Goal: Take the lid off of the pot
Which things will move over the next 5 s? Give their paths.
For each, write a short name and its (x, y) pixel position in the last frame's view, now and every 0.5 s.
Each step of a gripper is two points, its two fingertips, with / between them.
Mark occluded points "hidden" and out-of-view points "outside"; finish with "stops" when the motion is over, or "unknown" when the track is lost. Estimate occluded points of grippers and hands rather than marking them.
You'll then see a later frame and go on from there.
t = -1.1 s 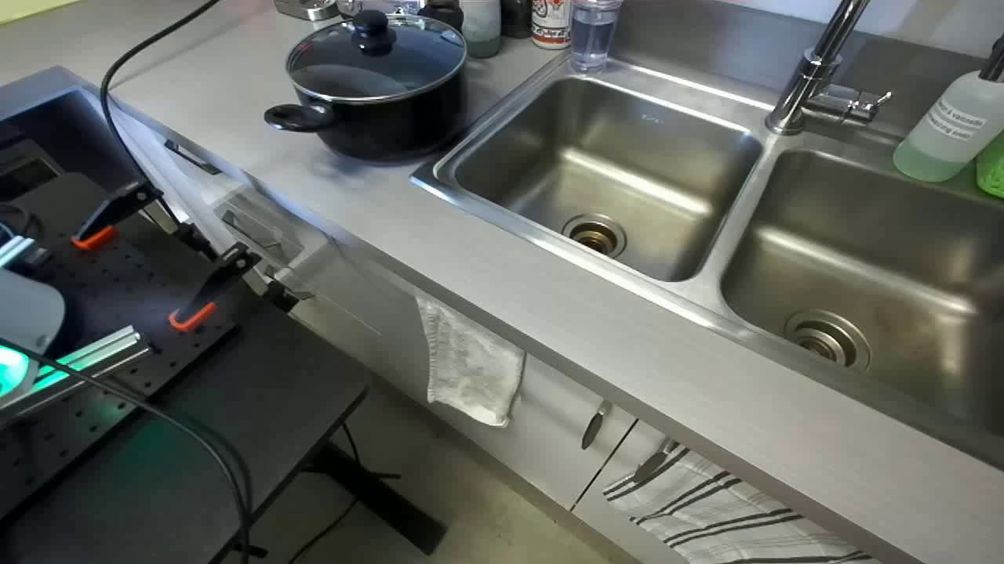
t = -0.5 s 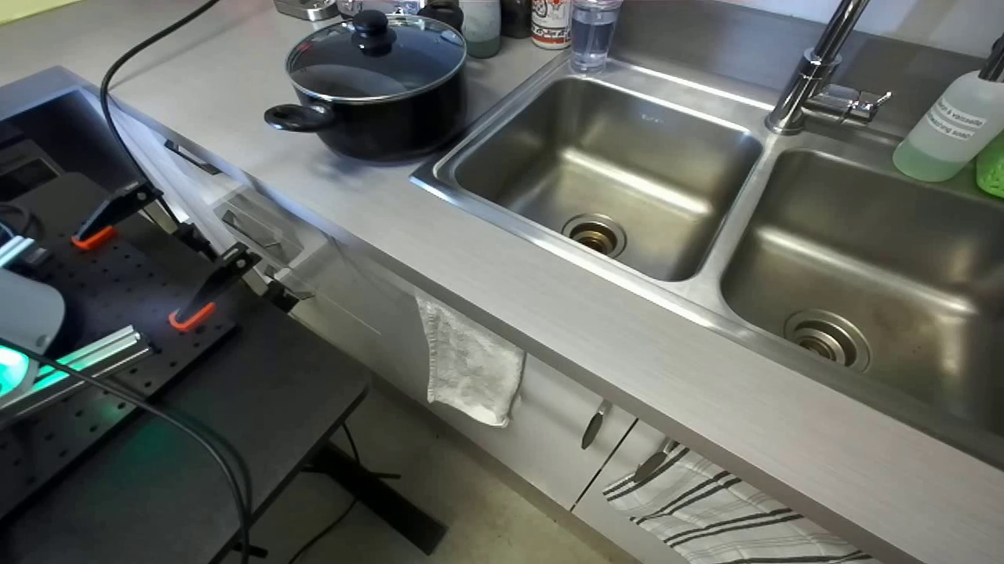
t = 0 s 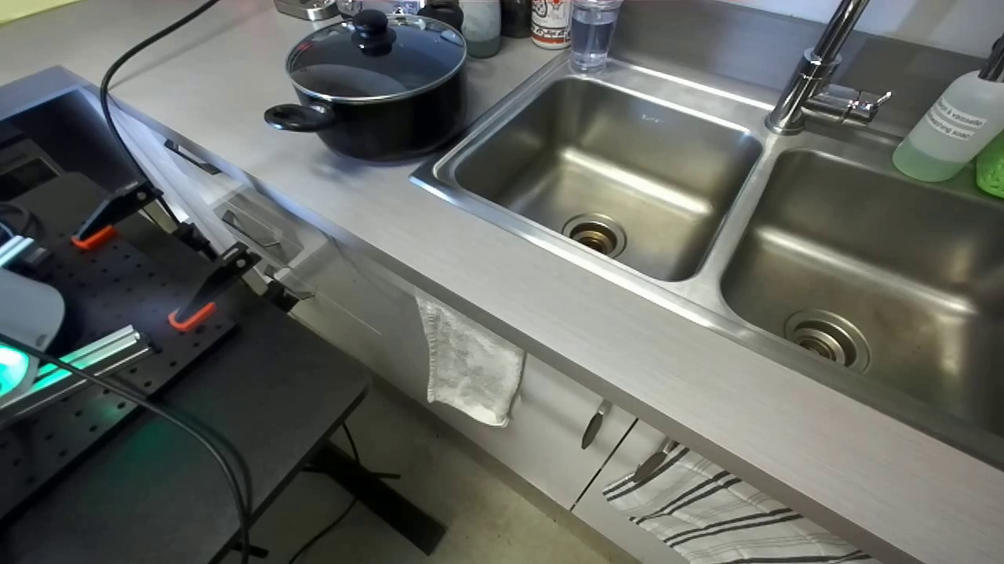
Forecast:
robot gripper: outside outside outside outside outside outside outside (329, 13)/(394, 6) (333, 18)/(398, 12) (342, 25)/(395, 20) (349, 29)/(385, 25)

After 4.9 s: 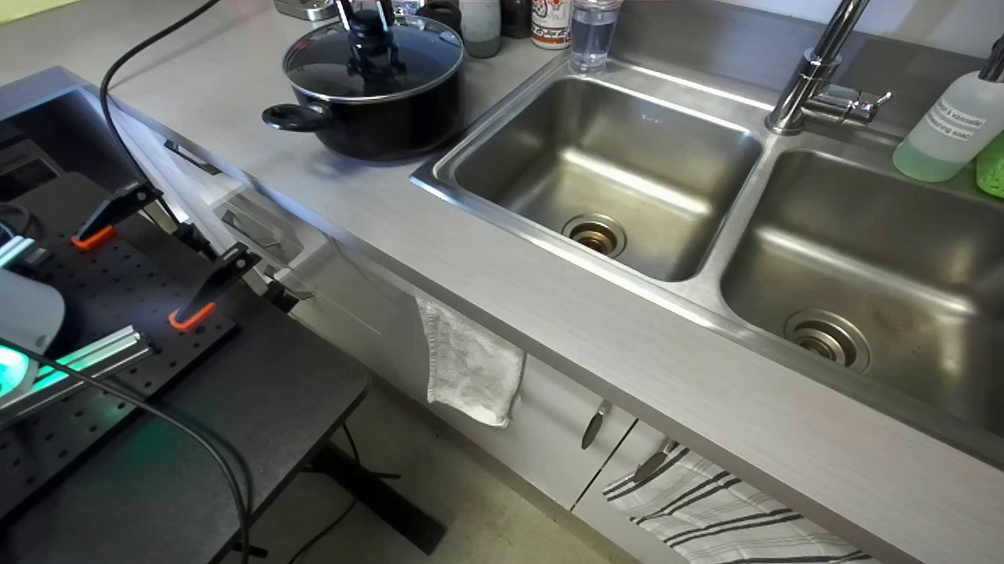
glass lid with black knob: (373, 55) (372, 53) (359, 36) (333, 8) (273, 2) (218, 0) (218, 13) (256, 46) (273, 74) stops
robot gripper: (350, 30)/(386, 25) (347, 28)/(383, 24) (333, 5)/(370, 0) outside outside outside outside (245, 39)/(278, 22) (250, 55)/(282, 39) (253, 61)/(284, 45) (242, 56)/(287, 34)

